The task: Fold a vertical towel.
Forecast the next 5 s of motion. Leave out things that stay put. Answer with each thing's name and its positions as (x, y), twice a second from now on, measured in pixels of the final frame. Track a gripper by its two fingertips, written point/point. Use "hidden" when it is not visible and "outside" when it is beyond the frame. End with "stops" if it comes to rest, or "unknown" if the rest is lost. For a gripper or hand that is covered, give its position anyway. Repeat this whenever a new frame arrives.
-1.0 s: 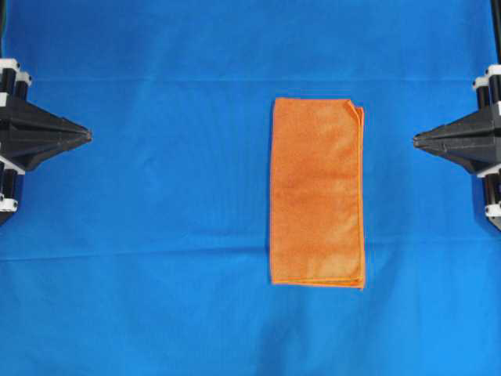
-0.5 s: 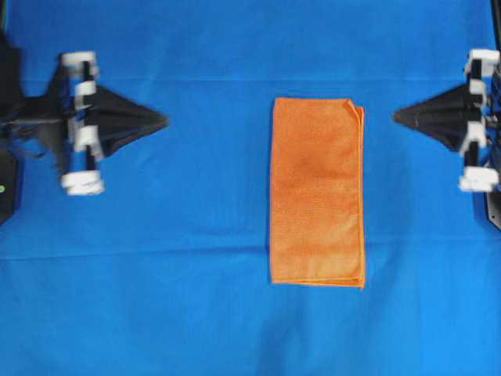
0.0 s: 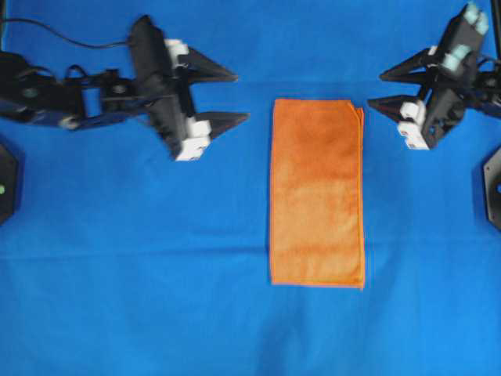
orange towel: (317, 193) (317, 193) (316, 192) (314, 187) (308, 160) (309, 145) (309, 170) (308, 182) (308, 189) stops
robot's left gripper: (235, 73)/(247, 119) (267, 78)/(282, 116) (276, 95)/(283, 112) (276, 103)/(278, 109) (275, 63)/(277, 69) (271, 56)/(273, 62) (265, 114)/(266, 121) (259, 177)/(259, 185) (262, 204)/(262, 210) (264, 196)/(262, 219) (257, 201)/(254, 228)
robot's right gripper: (365, 109)/(385, 70) (349, 122)/(369, 88) (351, 118)/(364, 96) (353, 112)/(359, 101) (355, 82)/(362, 70) (351, 63)/(358, 51) (363, 111)/(369, 97) (357, 191)/(359, 177) (351, 216)/(354, 202) (347, 224)/(352, 195) (347, 242)/(350, 199)

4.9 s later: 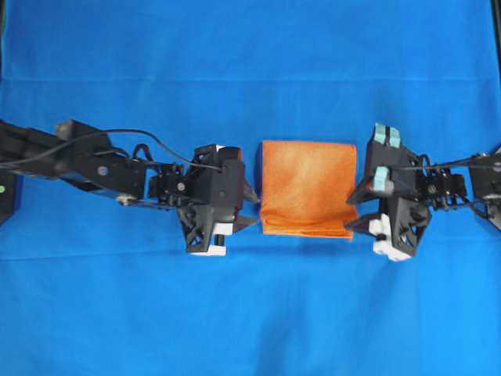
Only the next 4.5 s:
robot's left gripper: (259, 198)/(257, 224) (240, 191)/(236, 222) (171, 160)/(166, 195) (79, 144)/(72, 180) (60, 148)/(54, 181) stops
robot's right gripper: (347, 238)/(351, 196) (358, 234)/(355, 183) (419, 192)/(413, 133) (455, 177)/(451, 119) (444, 169)/(444, 115) (443, 170)/(443, 117) stops

